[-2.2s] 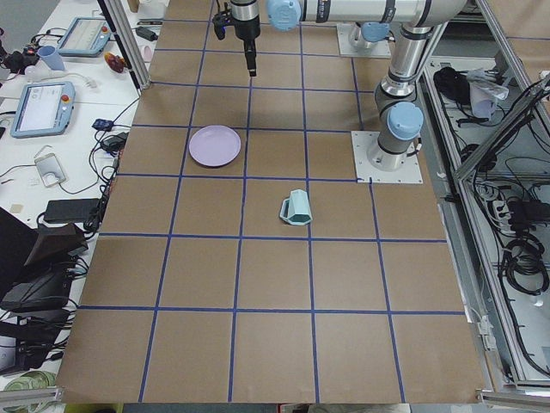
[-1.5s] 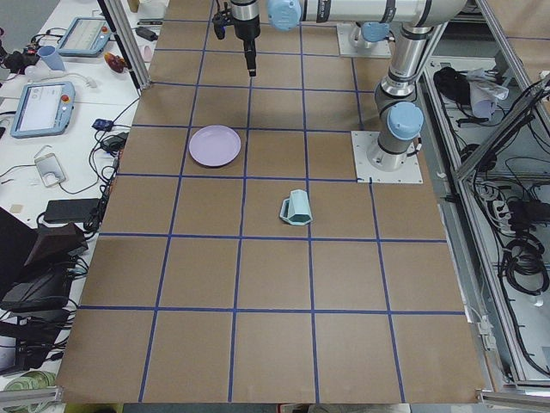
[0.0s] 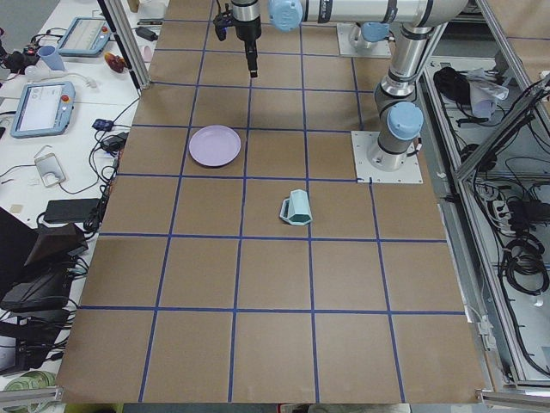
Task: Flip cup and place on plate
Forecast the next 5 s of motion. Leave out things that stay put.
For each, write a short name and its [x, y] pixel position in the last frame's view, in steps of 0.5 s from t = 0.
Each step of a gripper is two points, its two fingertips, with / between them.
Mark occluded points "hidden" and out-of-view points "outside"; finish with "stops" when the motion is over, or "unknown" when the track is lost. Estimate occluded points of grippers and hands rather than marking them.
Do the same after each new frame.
robot's left gripper: [254, 78]/[252, 61] [252, 95]/[246, 77] [253, 123]/[245, 102] [261, 158]/[254, 133] [278, 191]/[272, 164] [284, 210]/[284, 182] [288, 224]/[292, 197] [294, 229]/[298, 204] [300, 224]/[303, 199] [300, 218]/[303, 194] [299, 214]/[301, 193]

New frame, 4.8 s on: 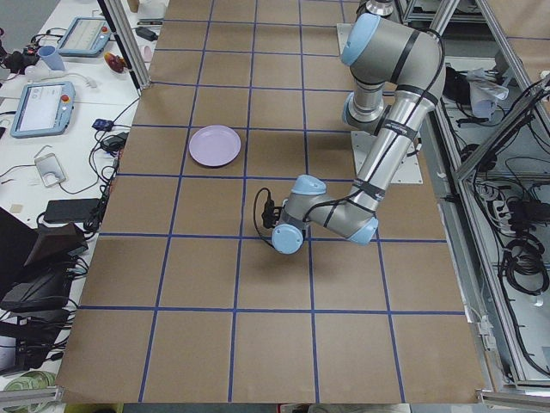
mint green faceted cup: hidden hidden hidden [277, 202] [252, 188] [228, 168] [213, 148] [208, 140] [206, 136] [210, 138] [212, 139]
robot's left gripper: [299, 216]/[301, 192] [299, 208]/[299, 197] [294, 202]/[294, 200] [287, 197]/[287, 196] [262, 182]/[262, 181] [235, 157]/[235, 156] [217, 133]/[217, 132] [210, 125]/[211, 124] [213, 128]/[213, 127] [217, 130]/[217, 129] [220, 132]/[221, 131]

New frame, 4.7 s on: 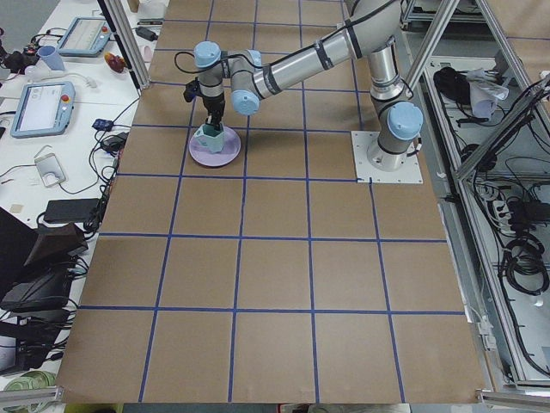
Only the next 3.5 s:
robot's left gripper: [218, 131]/[218, 130] [220, 132]/[221, 130] [216, 131]/[223, 118] [215, 117]/[222, 100] [225, 99]/[229, 82] [235, 84]/[236, 67] [243, 77]/[244, 60] [247, 77]/[247, 60]

